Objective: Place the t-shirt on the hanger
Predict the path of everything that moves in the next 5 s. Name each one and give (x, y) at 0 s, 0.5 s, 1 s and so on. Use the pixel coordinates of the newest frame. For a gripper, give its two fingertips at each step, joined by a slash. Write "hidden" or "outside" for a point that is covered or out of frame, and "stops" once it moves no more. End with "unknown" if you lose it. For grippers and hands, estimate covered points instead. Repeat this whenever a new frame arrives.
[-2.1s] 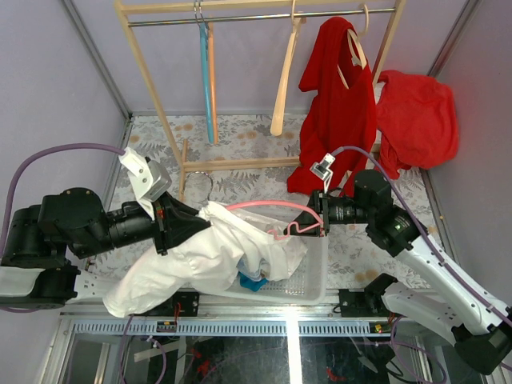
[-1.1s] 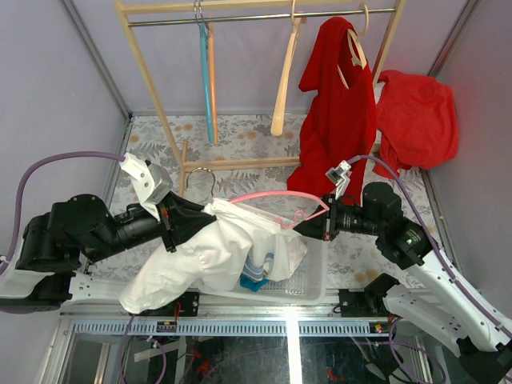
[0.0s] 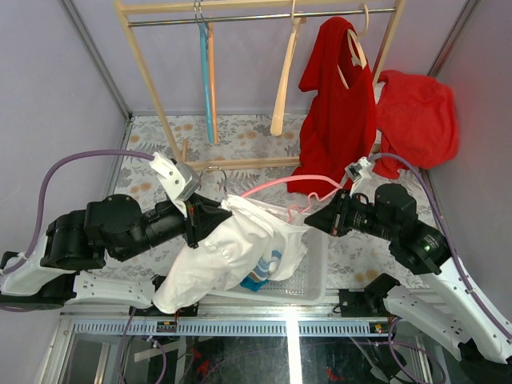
white printed t-shirt: (231, 247) (222, 255) (228, 251) (238, 237) (251, 226) (256, 245) (250, 246) (255, 240) (272, 232) (299, 225) (326, 217)
pink hanger: (244, 211) (232, 223) (234, 221) (237, 211) (243, 200) (257, 221) (254, 219) (252, 213) (265, 200) (287, 192) (312, 184)
robot's left gripper: (229, 208)/(230, 210) (219, 215)/(220, 217) (221, 215)/(222, 217) (225, 205)/(226, 207) (232, 185)/(233, 187) (251, 211)/(253, 213) (247, 207)/(248, 209) (245, 205)/(246, 207) (255, 185)/(256, 187) (280, 163)/(282, 167) (301, 161)/(303, 165)
robot's right gripper: (306, 219)/(306, 219) (316, 217)/(316, 217) (328, 203)/(328, 203) (330, 165)/(330, 165) (307, 141)/(307, 141) (292, 193)/(292, 193) (272, 196)/(272, 196) (275, 193)/(275, 192) (281, 168)/(282, 167) (311, 161)/(311, 159) (336, 160)/(336, 158)

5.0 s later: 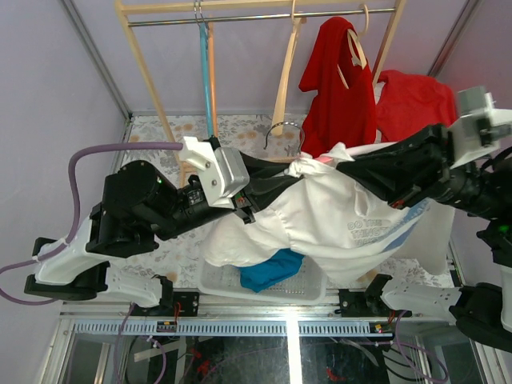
white printed t-shirt: (328, 216) (280, 237) (272, 239) (278, 232) (276, 238) (269, 250) (268, 257) (267, 259) stops
pink hanger: (314, 183) (265, 203) (257, 205) (266, 197) (264, 206) (257, 223) (257, 235) (256, 238) (254, 241) stops
robot's left gripper: (297, 165)/(299, 168) (242, 197)/(244, 199) (247, 195)/(249, 197) (258, 185)/(260, 187) (261, 198)/(262, 200) (249, 214)/(250, 217) (249, 226)/(250, 228) (249, 231)/(250, 234) (247, 233)/(248, 235) (244, 234)/(245, 236) (249, 234)/(250, 237)
robot's right gripper: (332, 164)/(332, 163) (294, 195)/(294, 195) (316, 186)/(316, 186) (306, 185)/(306, 185) (287, 212)/(288, 209) (299, 231)/(301, 216) (303, 226)/(305, 210) (293, 222)/(297, 206) (292, 229)/(295, 212) (287, 236)/(287, 219) (282, 242)/(281, 227)

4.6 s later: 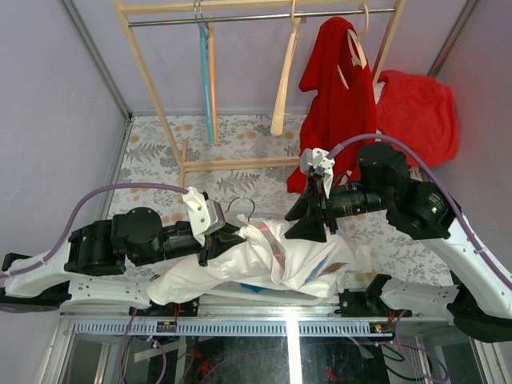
white printed t-shirt: (266, 260) (266, 261) (265, 263) (290, 253) (301, 246) (307, 244) (312, 243) (316, 240) (311, 231) (301, 217) (325, 196)
pink hanger: (253, 242) (255, 242) (260, 242) (282, 231) (299, 224) (312, 223) (322, 225) (329, 223) (326, 211) (324, 193) (357, 157)
robot's left gripper: (245, 234)/(246, 237) (249, 234)/(250, 237) (255, 232)/(256, 235) (235, 213)/(240, 223) (208, 206)/(216, 216) (200, 200)/(210, 212) (201, 204)/(213, 216) (214, 210)/(215, 211) (190, 201)/(190, 201) (167, 196)/(167, 196) (178, 162)/(180, 162)
robot's right gripper: (285, 237)/(285, 220) (281, 241)/(281, 230) (287, 237)/(287, 235) (309, 227)/(310, 223) (332, 221)/(333, 217) (341, 226)/(343, 223) (359, 229)/(360, 225) (360, 229)/(362, 225) (363, 218)/(365, 214) (360, 208)/(362, 205) (387, 182)/(390, 178)

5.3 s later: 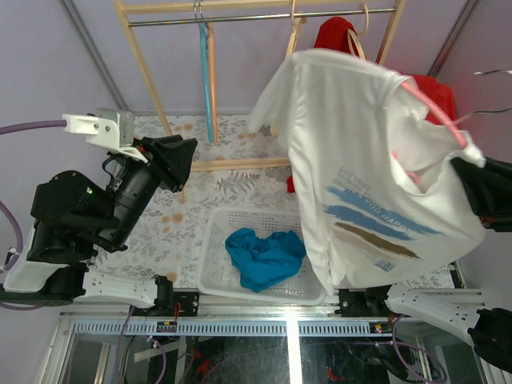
white printed t-shirt: (370, 174) (416, 148) (387, 148) (346, 150) (327, 152) (324, 146) (314, 133) (315, 129) (317, 126) (316, 125) (316, 122)
pink hanger: (406, 116) (486, 90) (419, 83) (354, 76) (329, 73) (325, 71) (321, 59) (325, 52) (324, 47) (325, 46) (325, 43)
bare wooden hanger: (286, 72) (286, 72) (286, 72) (285, 72) (285, 71) (289, 70) (295, 67) (298, 65) (301, 64) stops
robot's left gripper: (185, 137)/(195, 139) (214, 146)/(225, 150) (224, 168)/(234, 172) (205, 175)/(214, 178) (204, 183)/(212, 186) (200, 186)/(208, 189) (197, 187)/(204, 190) (196, 187)/(203, 190) (203, 187)/(211, 190) (207, 187)/(214, 190) (211, 187)/(219, 190)
robot's right gripper: (450, 155)/(454, 151) outside (443, 113)/(449, 111) (365, 90)/(370, 89) (345, 98)/(349, 96) (331, 76)/(335, 75) (328, 62)/(332, 61) (337, 60)/(341, 59) (329, 53)/(333, 52) (338, 51)/(342, 50) (335, 45)/(338, 44)

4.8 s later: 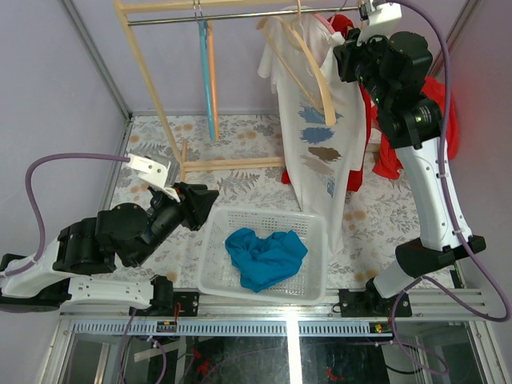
white printed t-shirt: (317, 122) (316, 122) (307, 120) (318, 127) (317, 129) (316, 130) (317, 129) (317, 128) (316, 127) (323, 129) (328, 130)
pink hanger: (326, 42) (323, 43) (313, 43) (320, 46) (320, 49) (320, 50) (320, 50) (320, 50) (320, 50) (322, 53) (324, 55)
bare wooden hanger: (304, 62) (302, 63) (300, 62) (302, 64) (293, 68) (288, 70) (289, 69) (293, 68) (298, 67) (302, 66) (303, 65)
robot's left gripper: (210, 187)/(217, 190) (211, 186)/(219, 190) (213, 187)/(221, 190) (219, 187)/(227, 190) (229, 190)/(237, 194) (228, 191)/(235, 194) (226, 190)/(233, 193) stops
robot's right gripper: (337, 47)/(341, 46) (334, 47)/(337, 46) (323, 50)/(327, 49) (324, 62)/(344, 56) (345, 94)/(353, 91) (335, 125)/(348, 122) (342, 121)/(357, 117) (341, 122)/(349, 121) (353, 124)/(353, 124) (359, 127)/(359, 127) (361, 124)/(361, 124)

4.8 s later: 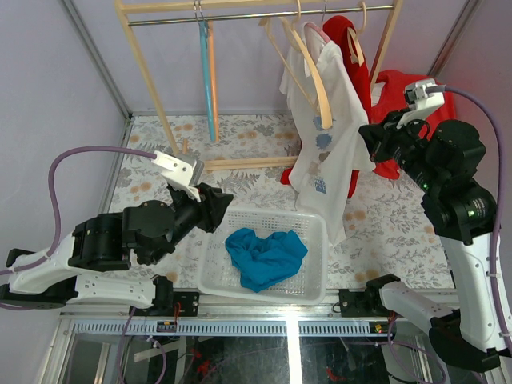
white printed t-shirt: (328, 130) (328, 132) (328, 134) (323, 134) (319, 133) (318, 133) (317, 133) stops
bare wooden hanger: (304, 65) (302, 66) (300, 66) (293, 69) (284, 70) (288, 70) (292, 69) (296, 68) (300, 66) stops
robot's left gripper: (223, 190)/(231, 194) (224, 191)/(232, 194) (229, 192)/(237, 196) (229, 192)/(237, 196) (230, 193)/(237, 196) (231, 194)/(239, 197) (244, 195)/(254, 200) (254, 163)/(268, 166) (275, 133)/(289, 135) (287, 126)/(295, 127) (284, 111)/(284, 111)
robot's right gripper: (361, 127)/(361, 127) (356, 123)/(356, 123) (350, 126)/(350, 126) (342, 133)/(342, 133) (340, 144)/(340, 144) (340, 155)/(340, 155) (342, 154)/(348, 152) (342, 167)/(370, 160) (349, 179)/(379, 169) (343, 183)/(372, 174) (341, 186)/(370, 177)

